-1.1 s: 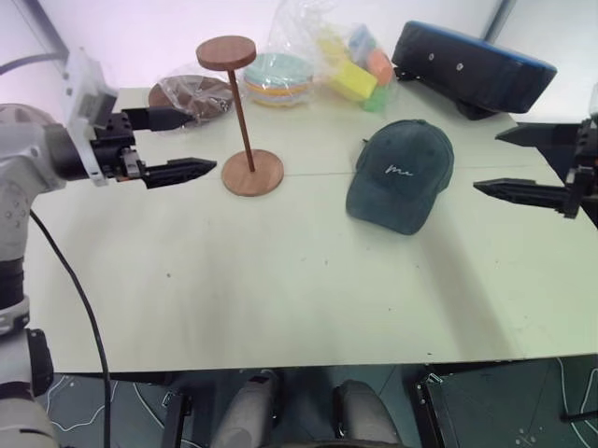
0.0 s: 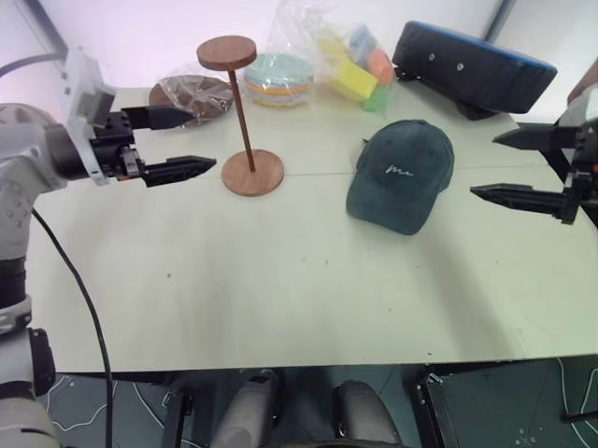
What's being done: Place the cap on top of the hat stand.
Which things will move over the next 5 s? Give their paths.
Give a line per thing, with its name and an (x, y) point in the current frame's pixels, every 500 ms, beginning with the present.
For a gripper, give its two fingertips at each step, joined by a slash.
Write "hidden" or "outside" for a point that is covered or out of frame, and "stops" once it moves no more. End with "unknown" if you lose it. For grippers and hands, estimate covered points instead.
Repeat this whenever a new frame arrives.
left gripper: (194, 117)/(217, 161) (207, 133)/(229, 176) (221, 154)/(243, 195) (212, 156)/(235, 196) (207, 154)/(232, 196) (203, 154)/(229, 196) (200, 153)/(228, 195) stops
right gripper: (491, 141)/(469, 189) (457, 168)/(431, 213) (420, 198)/(388, 238) (414, 211)/(384, 248) (411, 213)/(387, 246) (411, 206)/(391, 238) (425, 204)/(402, 237) (437, 205)/(409, 236) (437, 203)/(409, 234) (427, 213)/(414, 228) (423, 208)/(420, 212)

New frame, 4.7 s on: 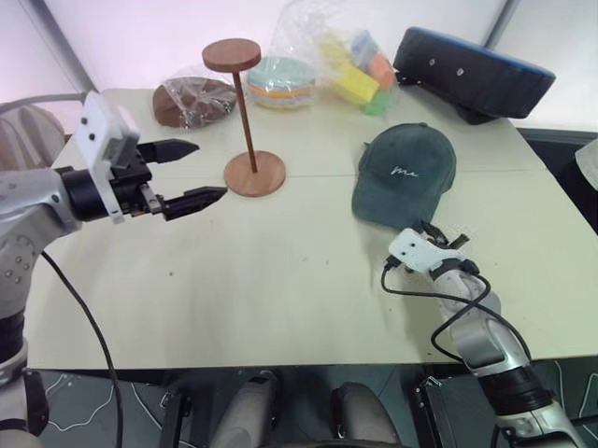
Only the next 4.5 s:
dark green baseball cap: (404, 175) (398, 159) (392, 143) (373, 64) (318, 8) (230, 5) (209, 27) (216, 52) (221, 80) (219, 104)
left gripper: (200, 147)/(228, 189) (198, 153)/(226, 191) (196, 158)/(224, 192) (181, 157)/(213, 185) (172, 152)/(206, 178) (171, 147)/(206, 174) (166, 151)/(202, 176) (159, 151)/(196, 177) (150, 155)/(188, 182) (136, 165)/(171, 193)
right gripper: (420, 220)/(417, 224) (425, 199)/(422, 204) (430, 178)/(427, 184) (424, 105)/(420, 111) (380, 43)/(376, 49) (301, 30)/(297, 36) (276, 59)/(273, 65) (275, 89)/(272, 95) (280, 102)/(269, 128) (288, 121)/(272, 161)

